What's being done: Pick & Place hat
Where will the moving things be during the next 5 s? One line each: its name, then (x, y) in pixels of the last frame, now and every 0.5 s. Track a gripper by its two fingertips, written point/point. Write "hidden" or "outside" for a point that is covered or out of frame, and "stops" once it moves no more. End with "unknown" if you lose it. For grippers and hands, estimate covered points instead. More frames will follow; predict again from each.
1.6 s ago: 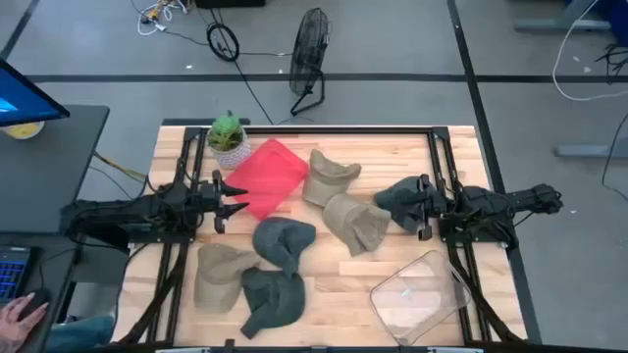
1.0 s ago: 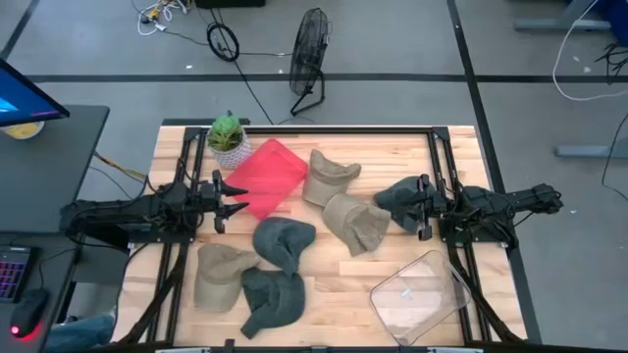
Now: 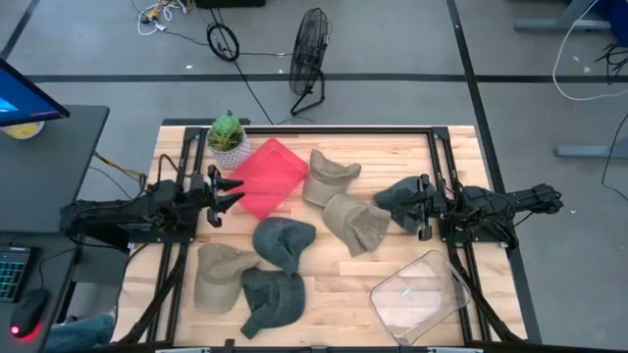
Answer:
dark green cap: (283, 242) (283, 242) (283, 242) (283, 242) (282, 244) (289, 233) (276, 179) (271, 177) (263, 184) stops
robot's left gripper: (244, 183)/(244, 193) (253, 182)/(255, 192) (279, 205)/(280, 213) (297, 220)/(296, 233) (295, 224)/(294, 234) (298, 209)/(298, 209) (274, 156)/(275, 157) (264, 152)/(265, 152) (250, 168)/(252, 169) (249, 168)/(254, 170) (262, 155)/(267, 159)

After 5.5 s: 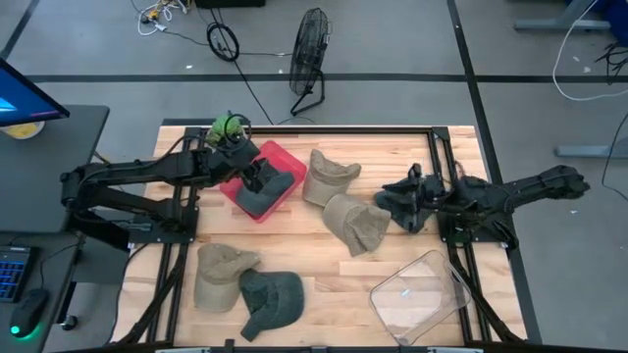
tan cap: (356, 223) (356, 223) (356, 222) (356, 222) (354, 224) (336, 224) (314, 211) (307, 197) (304, 193) stops
robot's left gripper: (261, 153)/(265, 159) (261, 153)/(265, 159) (261, 154)/(265, 159) (261, 154)/(265, 159) (261, 154)/(265, 159) (277, 177)/(279, 183) (285, 187)/(287, 192) (281, 201)/(283, 207) (262, 179)/(264, 185) (269, 191)/(271, 197) (271, 188)/(273, 198)
robot's right gripper: (379, 198)/(379, 189) (349, 218)/(351, 211) (357, 216)/(358, 208) (362, 215)/(364, 202) (362, 213)/(363, 211) (340, 210)/(340, 210) (318, 202)/(318, 202) (316, 185)/(316, 185) (313, 182)/(313, 182) (307, 186)/(307, 186) (307, 186)/(307, 186)

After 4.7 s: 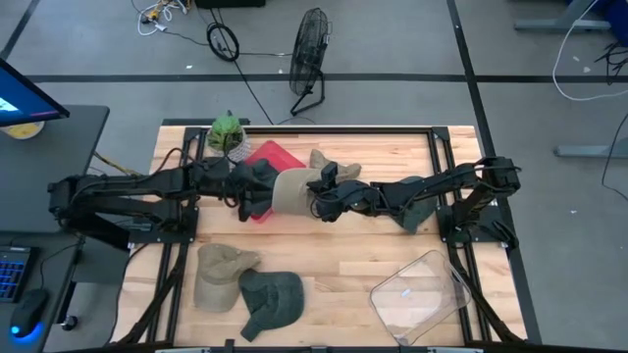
tan cap: (301, 192) (301, 191) (348, 252) (379, 272) (406, 283) (414, 286) (408, 280) (401, 280) stops
robot's right gripper: (307, 186)/(307, 186) (311, 185)/(311, 184) (353, 226)/(353, 226) (407, 269)/(407, 269) (425, 275)/(425, 275) (414, 272)/(414, 272) (409, 266)/(408, 264) (407, 274)/(405, 262) (404, 284)/(405, 271) (413, 282)/(412, 269) (380, 253)/(379, 244)

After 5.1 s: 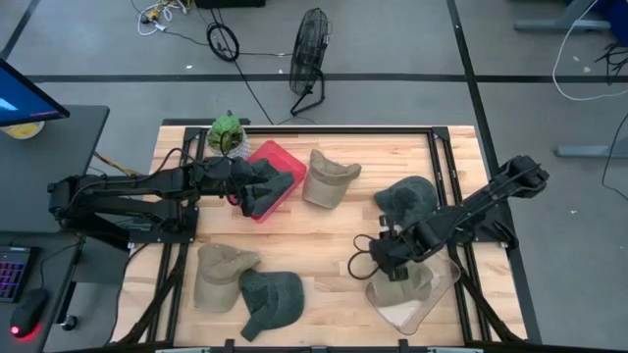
tan cap: (223, 276) (223, 276) (223, 276) (223, 276) (223, 276) (223, 276) (223, 276) (222, 276) (221, 277) (252, 262) (278, 256)
dark green cap: (272, 301) (272, 301) (272, 301) (272, 301) (272, 301) (272, 301) (272, 301) (272, 301) (272, 301) (285, 300) (297, 298)
robot's left gripper: (269, 181)/(272, 191) (269, 181)/(272, 191) (269, 181)/(272, 191) (269, 181)/(272, 191) (271, 185)/(273, 195) (267, 202)/(266, 214) (239, 248)/(238, 259) (235, 255)/(237, 266) (234, 265)/(234, 271) (260, 255)/(261, 255) (278, 243)/(278, 243)
robot's right gripper: (379, 253)/(378, 245) (389, 265)/(389, 264) (394, 277)/(394, 276) (379, 272)/(379, 271) (343, 249)/(343, 246) (330, 238)/(331, 225) (328, 230)/(330, 216) (328, 232)/(328, 217) (321, 232)/(322, 217) (296, 254)/(294, 239) (293, 258)/(291, 242)

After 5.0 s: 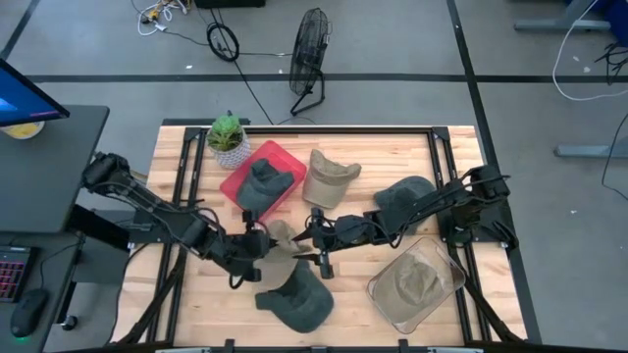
tan cap: (278, 256) (281, 255) (286, 248) (309, 239) (356, 260) (381, 272) (400, 280) (409, 283) stops
robot's left gripper: (278, 243)/(278, 243) (288, 243)/(288, 244) (289, 237)/(289, 240) (288, 229)/(288, 239) (284, 229)/(285, 238) (283, 229)/(285, 238) (283, 229)/(285, 238) (283, 229)/(285, 238) (283, 229)/(285, 238) (284, 229)/(285, 238) (285, 223)/(286, 232)
robot's right gripper: (293, 258)/(291, 242) (292, 243)/(292, 229) (294, 245)/(294, 244) (313, 244)/(313, 243) (361, 257)/(361, 256) (408, 267)/(408, 266) (416, 288)/(416, 287) (419, 291)/(421, 285) (435, 295)/(439, 281) (433, 303)/(438, 290) (420, 292)/(422, 286)

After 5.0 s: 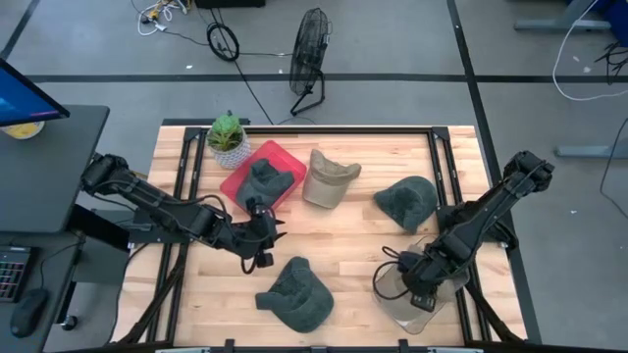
tan cap: (412, 283) (407, 280) (402, 280) (399, 277) (380, 268) (363, 262) (363, 261) (361, 255) (360, 248) (376, 254) (400, 272)
robot's left gripper: (285, 223)/(286, 232) (285, 221)/(287, 230) (285, 222)/(287, 230) (285, 222)/(287, 231) (285, 222)/(287, 231) (288, 214)/(290, 223) stops
robot's right gripper: (420, 292)/(422, 286) (412, 287)/(412, 285) (416, 296)/(417, 294) (392, 294)/(392, 291) (350, 259)/(351, 253) (334, 236)/(336, 223) (350, 269)/(348, 255) (366, 276)/(365, 262) (373, 267)/(372, 256) (373, 264)/(373, 263) (414, 267)/(415, 266)

